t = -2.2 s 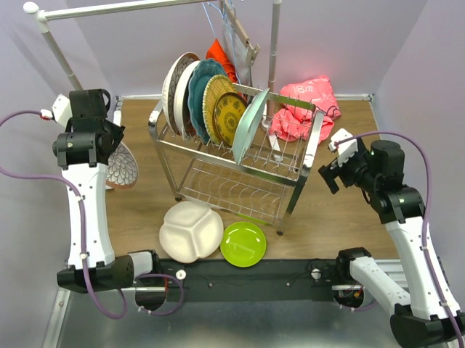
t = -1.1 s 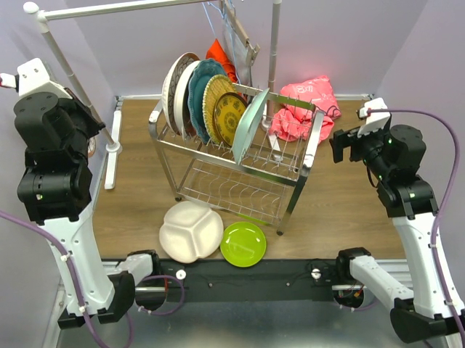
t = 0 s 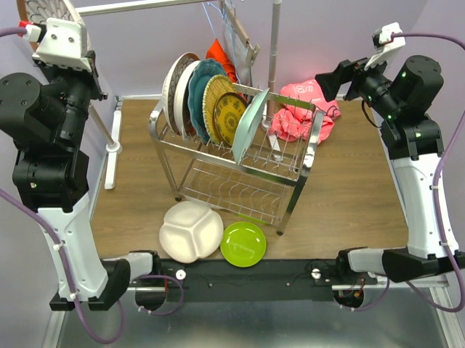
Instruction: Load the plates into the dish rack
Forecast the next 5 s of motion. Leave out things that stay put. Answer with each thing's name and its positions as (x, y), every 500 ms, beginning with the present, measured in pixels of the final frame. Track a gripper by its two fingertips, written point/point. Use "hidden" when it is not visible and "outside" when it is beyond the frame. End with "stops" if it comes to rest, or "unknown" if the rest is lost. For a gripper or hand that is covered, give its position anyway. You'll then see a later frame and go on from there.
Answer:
flower-patterned plate with brown rim: (52, 28) (110, 26) (162, 29) (201, 35) (227, 39) (240, 44) (257, 50) (263, 54) (264, 58) (266, 58) (268, 48)
robot's left gripper: (90, 50)/(90, 50) (160, 46)/(160, 46) (191, 55)/(191, 55) (235, 74)/(235, 74) (246, 73)/(246, 73) (266, 84)/(266, 84) (274, 92)/(274, 92) (281, 99)/(281, 99) (282, 101)/(282, 101) (282, 101)/(282, 101) (282, 89)/(285, 99)
robot's right gripper: (316, 75)/(344, 65) (313, 66)/(339, 57) (311, 42)/(332, 37) (302, 28)/(308, 27) (312, 35)/(320, 24) (310, 36)/(319, 26) (303, 43)/(309, 39) (300, 50)/(305, 49) (299, 58)/(302, 58) (296, 56)/(296, 56) (293, 45)/(293, 45)

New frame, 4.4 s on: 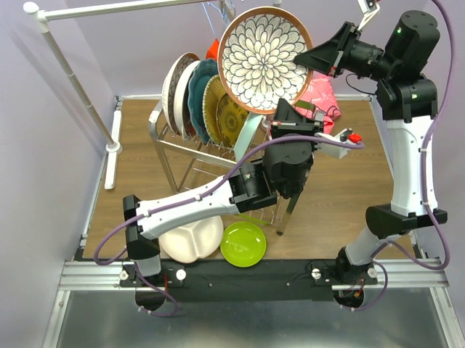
flower-patterned plate with brown rim: (265, 60) (267, 50) (277, 39) (315, 28) (348, 18) (350, 27) (352, 36) (352, 45) (347, 50) (334, 57) (324, 59)
robot's left gripper: (283, 102)/(283, 102) (282, 92)/(284, 97) (285, 83)/(292, 103) (287, 96)/(293, 116) (279, 94)/(292, 115) (231, 53)/(278, 69) (241, 12)/(266, 23) (292, 60)/(306, 65) (278, 58)/(296, 61) (290, 60)/(302, 63) (284, 68)/(284, 68)
robot's right gripper: (296, 57)/(296, 57) (293, 48)/(293, 48) (303, 34)/(303, 34) (343, 14)/(343, 14) (378, 9)/(378, 9) (389, 18)/(389, 18) (386, 34)/(386, 34) (384, 38)/(384, 38) (377, 42)/(377, 42) (363, 49)/(363, 49) (359, 54)/(362, 51)

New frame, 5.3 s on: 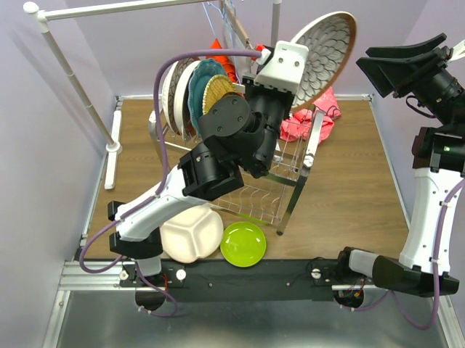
flower-patterned plate with brown rim: (316, 63) (295, 65) (279, 85) (292, 100) (285, 96) (282, 98) (281, 100) (281, 102) (284, 103) (282, 99) (280, 96)
robot's left gripper: (275, 65)/(275, 65) (256, 73)/(256, 73) (247, 99)/(247, 99) (268, 112)/(268, 112) (264, 107)/(264, 107) (272, 107)/(272, 107) (265, 99)/(265, 99) (266, 100)/(266, 100) (271, 105)/(271, 105) (261, 100)/(261, 100) (261, 101)/(261, 101)
robot's right gripper: (360, 58)/(368, 48) (372, 63)/(400, 47) (372, 64)/(398, 65) (370, 71)/(395, 74) (368, 74)/(393, 77) (367, 76)/(392, 80) (364, 79)/(388, 83) (359, 82)/(382, 87) (347, 85)/(365, 84) (315, 88)/(322, 86) (296, 83)/(303, 78)

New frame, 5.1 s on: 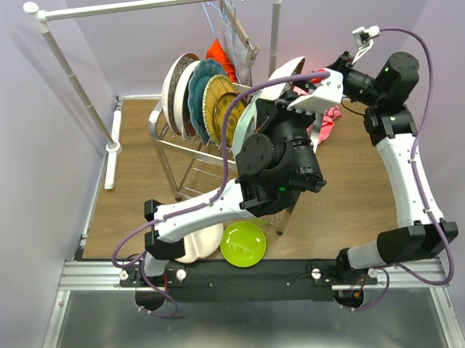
flower-patterned plate with brown rim: (280, 95) (279, 96) (277, 99) (275, 101) (274, 101) (274, 100) (274, 102) (274, 105) (274, 107) (272, 111) (270, 114)
robot's left gripper: (261, 100)/(261, 100) (261, 100)/(261, 100) (261, 100)/(261, 100) (262, 101)/(262, 101) (261, 100)/(261, 100) (261, 100)/(261, 100) (263, 101)/(263, 101) (265, 102)/(265, 102) (269, 105)/(271, 106) (279, 110)/(286, 113) (263, 99)/(283, 105)
robot's right gripper: (295, 81)/(300, 78) (285, 81)/(289, 77) (278, 84)/(282, 80) (272, 86)/(278, 83) (270, 87)/(276, 82) (269, 87)/(274, 83) (268, 89)/(274, 84) (267, 90)/(274, 85) (266, 92)/(274, 87) (264, 95)/(272, 89) (266, 94)/(278, 85)

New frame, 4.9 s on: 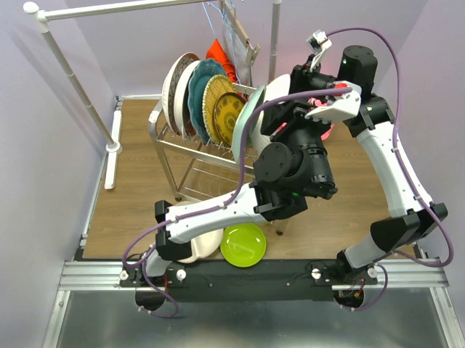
robot's left gripper: (267, 101)/(285, 107) (254, 95)/(276, 100) (242, 92)/(266, 95) (207, 85)/(236, 85) (176, 87)/(210, 87) (130, 60)/(172, 52) (77, 35)/(116, 19) (75, 81)/(106, 67) (104, 146)/(127, 131) (128, 168)/(146, 153) (130, 173)/(148, 158)
robot's right gripper: (265, 94)/(276, 86) (267, 94)/(280, 83) (268, 101)/(283, 86) (274, 109)/(289, 88) (287, 118)/(305, 90) (323, 95)/(355, 81) (340, 112)/(370, 113) (325, 150)/(351, 144) (320, 162)/(344, 153) (322, 193)/(338, 174) (326, 224)/(331, 199)

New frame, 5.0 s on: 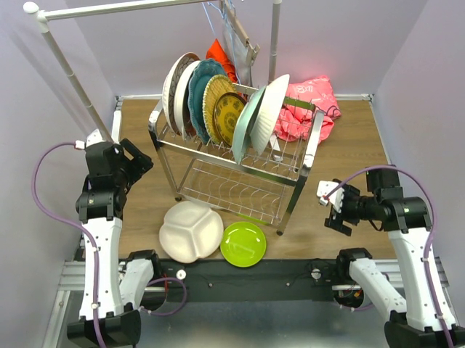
robot's left gripper: (130, 173)/(148, 158) (135, 183)/(153, 168) (137, 188)/(154, 173) (139, 196)/(154, 182) (149, 206)/(158, 200) (157, 208)/(165, 204) (152, 201)/(161, 195) (143, 188)/(154, 181) (140, 184)/(151, 177) (137, 180)/(149, 173) (134, 176)/(146, 169)
robot's right gripper: (326, 224)/(331, 199) (315, 234)/(314, 214) (307, 246)/(303, 233) (306, 260)/(299, 244) (303, 264)/(292, 240) (292, 252)/(281, 229) (283, 258)/(270, 238) (281, 263)/(268, 244) (259, 271)/(247, 253) (257, 270)/(247, 254) (251, 264)/(247, 257)

